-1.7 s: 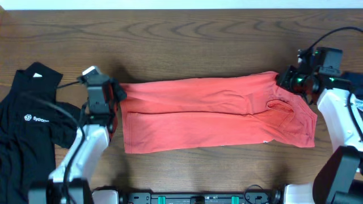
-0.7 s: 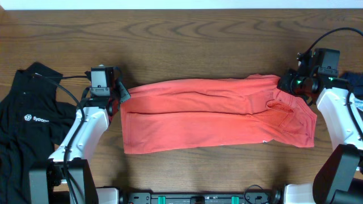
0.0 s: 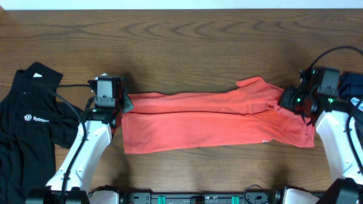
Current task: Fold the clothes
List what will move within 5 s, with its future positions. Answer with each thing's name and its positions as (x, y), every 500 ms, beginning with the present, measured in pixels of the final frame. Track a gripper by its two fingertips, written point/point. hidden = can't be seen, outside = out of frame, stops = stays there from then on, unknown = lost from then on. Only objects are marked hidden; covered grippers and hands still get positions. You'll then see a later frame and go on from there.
red T-shirt: (221, 119) (221, 121) (222, 122) (222, 122) (222, 122) (222, 122) (221, 121) (224, 121) (230, 121) stops
robot's left gripper: (116, 102)/(117, 102) (116, 119)/(117, 119) (113, 122)/(114, 121) (110, 126)/(119, 119) (111, 126)/(127, 114) (113, 126)/(129, 113) stops
robot's right gripper: (282, 99)/(282, 99) (293, 114)/(293, 114) (289, 114)/(302, 127) (291, 107)/(303, 119) (271, 99)/(287, 110) (261, 93)/(276, 101) (259, 98)/(259, 98) (268, 100)/(268, 100) (278, 102)/(278, 102) (273, 78)/(291, 88) (254, 79)/(269, 85)

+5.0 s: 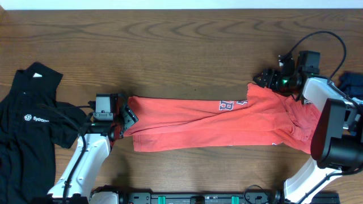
robot's left gripper: (114, 127)/(130, 114) (114, 127)/(130, 114) (114, 127)/(130, 114) (114, 127)/(130, 114) (114, 127)/(130, 114) (114, 127)/(130, 114) (114, 127)/(130, 114) (114, 127)/(130, 114) (114, 127)/(131, 114) (113, 128)/(132, 113) (126, 125)/(145, 111)
robot's right gripper: (254, 79)/(269, 85) (260, 86)/(260, 86) (269, 72)/(269, 72) (262, 80)/(271, 84) (254, 89)/(262, 92) (258, 92)/(258, 92) (255, 88)/(255, 88) (249, 105)/(249, 105) (233, 125)/(240, 126) (233, 96)/(250, 99) (234, 79)/(259, 80)

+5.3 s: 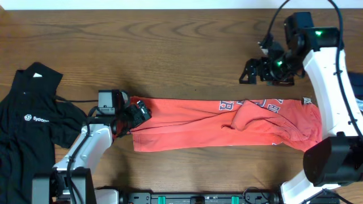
red T-shirt: (227, 123) (230, 123) (233, 123) (236, 122) (245, 123) (252, 123) (254, 123) (257, 123) stops
robot's left gripper: (133, 124)/(152, 111) (145, 124)/(160, 115) (159, 113)/(159, 113) (163, 107)/(164, 107) (191, 115)/(191, 115) (217, 126)/(217, 126) (220, 119)/(220, 119) (233, 111)/(234, 111) (238, 119)/(239, 119) (219, 111)/(239, 112) (205, 105)/(224, 102)
robot's right gripper: (241, 81)/(266, 83) (246, 79)/(270, 82) (247, 75)/(271, 78) (249, 70)/(274, 73) (249, 67)/(274, 70) (249, 67)/(273, 70) (248, 68)/(272, 70) (248, 67)/(272, 70) (248, 67)/(272, 70) (248, 68)/(272, 71) (254, 66)/(279, 70)

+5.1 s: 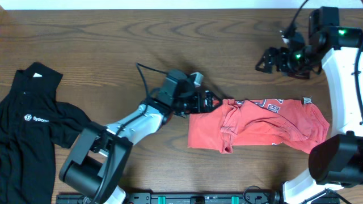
robot's left gripper: (202, 104)/(220, 100) (156, 93)/(174, 85) (153, 100)/(172, 93) (159, 105)/(180, 101) (159, 107)/(180, 105) (159, 108)/(180, 107) (159, 109)/(179, 109) (159, 111)/(179, 110) stops
robot's right gripper: (260, 68)/(285, 75) (290, 89)/(309, 106) (301, 113)/(318, 136) (316, 123)/(325, 148) (319, 113)/(324, 135) (319, 115)/(325, 137) (327, 114)/(333, 137) (343, 121)/(354, 146) (331, 110)/(344, 131) (315, 110)/(328, 128) (303, 105)/(315, 122)

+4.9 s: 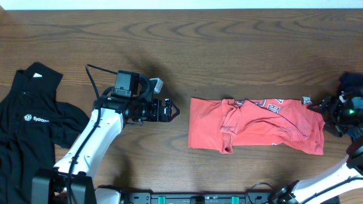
red T-shirt: (256, 124) (253, 124) (252, 124) (254, 120) (256, 116) (259, 112) (249, 115) (240, 118) (230, 121) (220, 125) (217, 132)
robot's left gripper: (158, 112)/(179, 112) (158, 112)/(179, 112) (158, 112)/(179, 112) (158, 112)/(179, 112) (158, 112)/(179, 112) (156, 109)/(177, 109) (140, 106)/(163, 101) (135, 105)/(158, 100) (135, 105)/(158, 100) (134, 105)/(157, 100) (131, 105)/(154, 99)
robot's right gripper: (307, 107)/(319, 124) (295, 109)/(302, 117) (297, 115)/(297, 115) (311, 99)/(312, 99) (287, 92)/(288, 92) (289, 86)/(289, 86) (260, 91)/(260, 91) (240, 97)/(241, 97) (228, 96)/(229, 96) (215, 103)/(215, 103) (204, 125)/(214, 123)

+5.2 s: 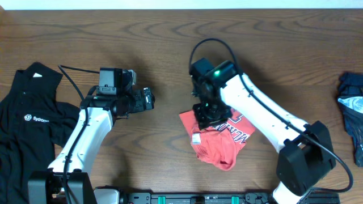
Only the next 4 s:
robot's right gripper: (200, 129)/(210, 126) (213, 130)/(219, 129) (224, 141)/(234, 138) (213, 140)/(214, 140) (198, 143)/(202, 141) (189, 123)/(213, 114) (218, 108)/(241, 107) (222, 115)/(242, 116) (226, 129)/(226, 129)

